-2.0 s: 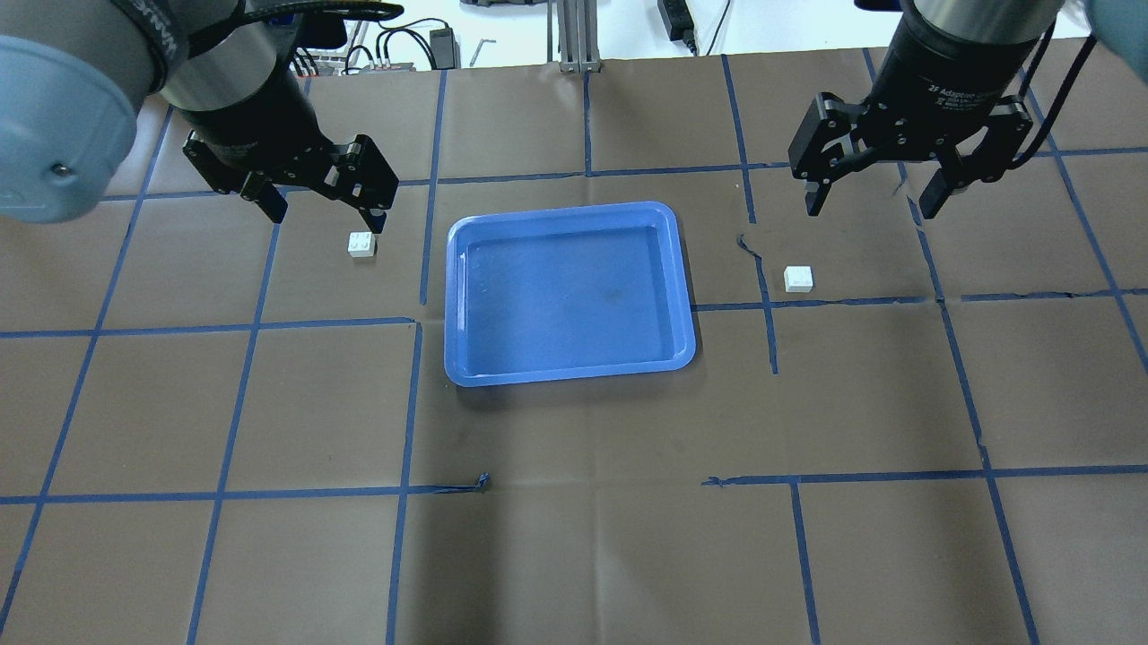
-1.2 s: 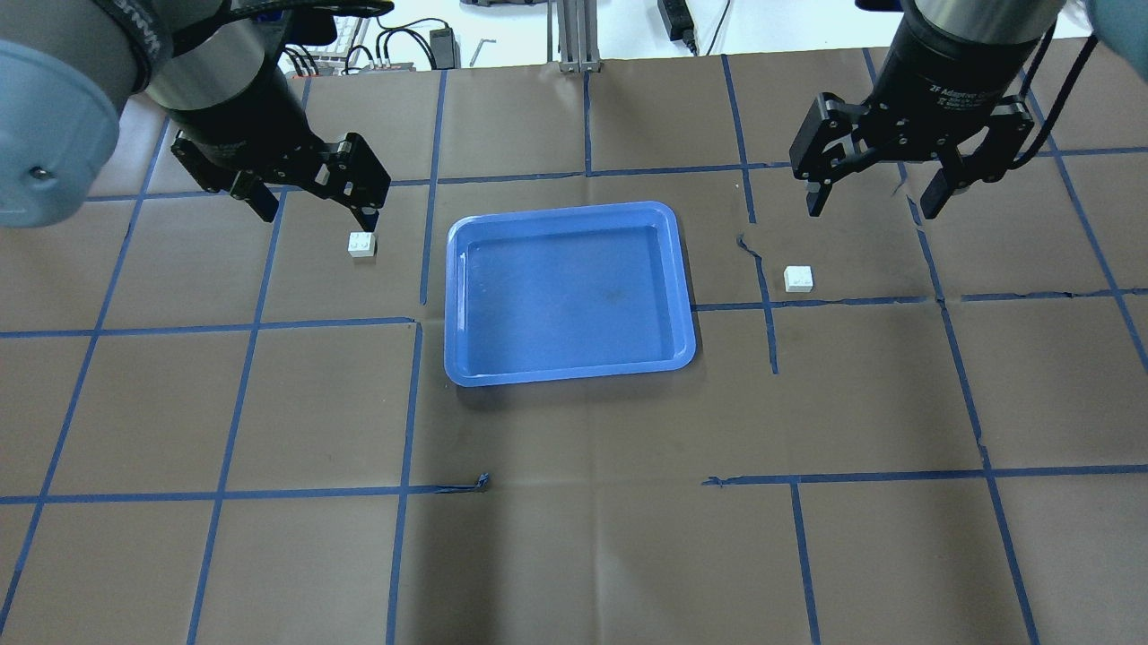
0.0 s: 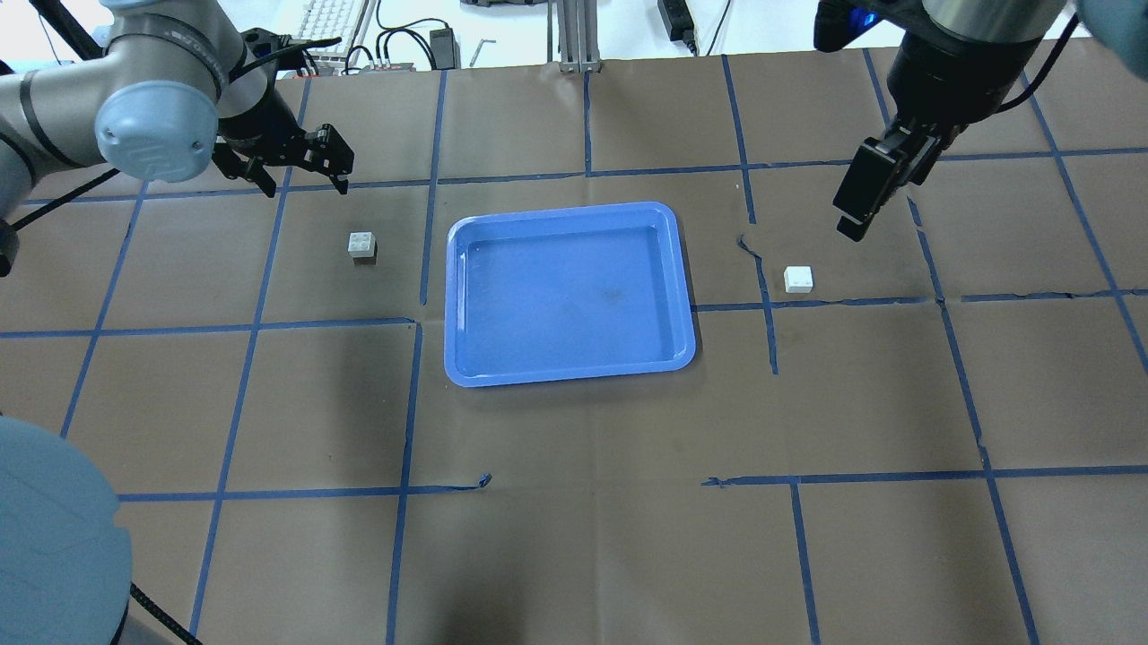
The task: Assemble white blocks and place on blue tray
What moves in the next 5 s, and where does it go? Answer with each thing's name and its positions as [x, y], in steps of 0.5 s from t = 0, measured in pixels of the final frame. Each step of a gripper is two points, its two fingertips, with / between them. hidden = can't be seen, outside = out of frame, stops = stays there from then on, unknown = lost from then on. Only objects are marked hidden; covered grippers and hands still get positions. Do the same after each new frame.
white block: [361, 245] [361, 245] [361, 245] [361, 245] [406, 238] [454, 230] hidden hidden hidden hidden [543, 303]
white block: [798, 278] [798, 278] [798, 278] [798, 278] [798, 278] [798, 278] [798, 278] [798, 278] [800, 274] [807, 255] [801, 226]
robot's left gripper: [267, 184]/[335, 182] [301, 212]/[361, 213] [318, 229]/[374, 231] [333, 234]/[371, 235] [350, 233]/[371, 235] [423, 217]/[441, 228] [508, 242]/[515, 262] [531, 285]/[533, 307] [540, 289]/[541, 312] [541, 255]/[544, 313] [500, 212]/[513, 280]
robot's right gripper: [849, 230]/[907, 179] [891, 202]/[893, 135] [895, 206]/[874, 146] [841, 251]/[827, 194] [820, 287]/[812, 233] [808, 310]/[799, 257] [808, 310]/[799, 257] [807, 303]/[800, 253] [802, 287]/[798, 265] [814, 254]/[811, 232] [811, 238]/[808, 215]

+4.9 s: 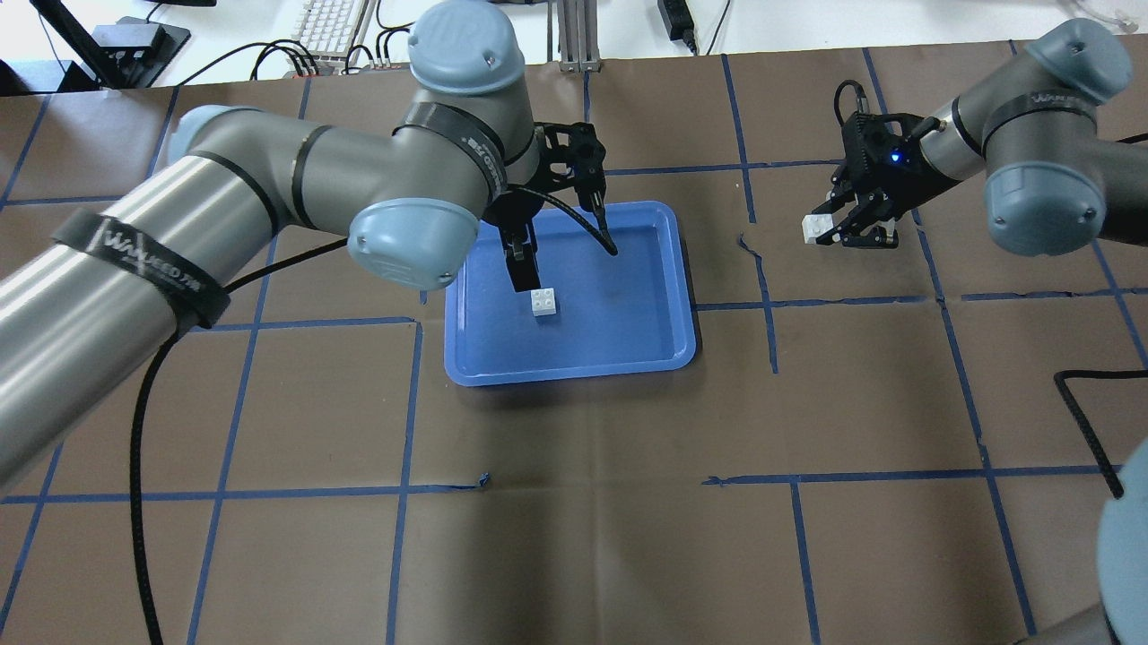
white block: [818, 228] [738, 227] [649, 241] [590, 263] [577, 276] [574, 283] [571, 292] [569, 297] stops
robot's left gripper: [517, 221]/[527, 286] [415, 208]/[442, 280] [330, 211]/[386, 269] [299, 208]/[384, 236] [287, 213]/[383, 218] [279, 215]/[377, 218] stops
robot's right gripper: [818, 241]/[814, 218] [741, 241]/[739, 218] [641, 251]/[640, 228] [591, 273]/[592, 250] [577, 288]/[578, 266] [575, 298]/[576, 276] [571, 303]/[572, 282] stops

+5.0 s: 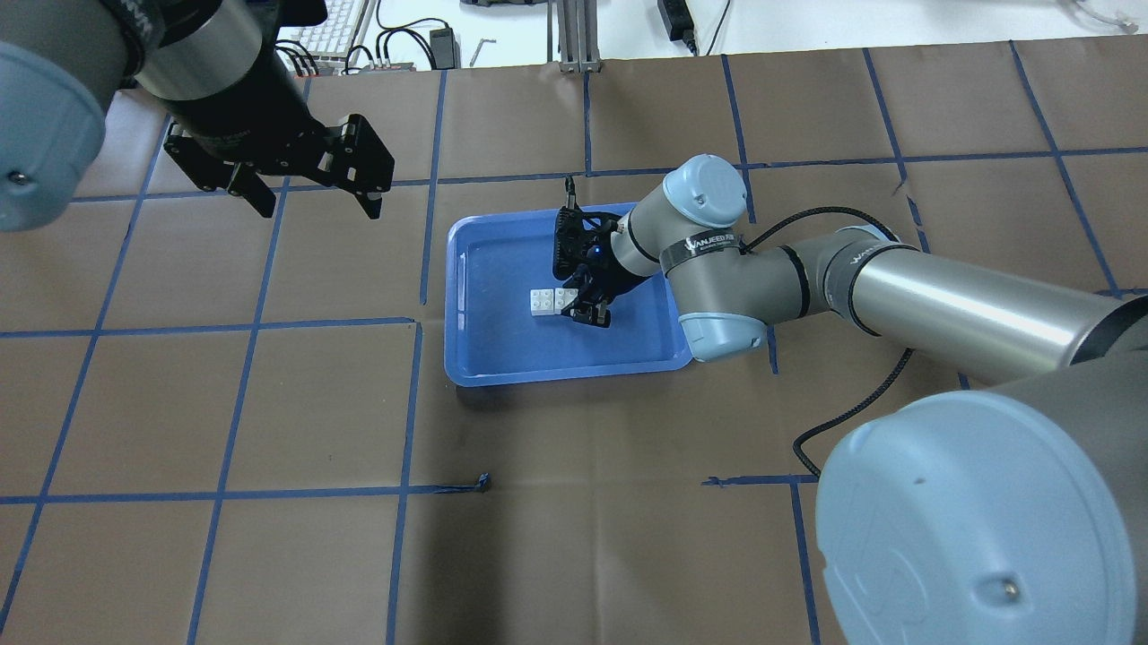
robot's right gripper: [567, 311]/[569, 290] [566, 309]/[568, 287] [566, 309]/[568, 287] [567, 313]/[569, 283] [567, 312]/[569, 283] [570, 311]/[575, 268] [608, 300]/[622, 244] [683, 301]/[709, 249] [761, 264]/[812, 225] [806, 199]/[886, 176] [820, 178]/[920, 175]

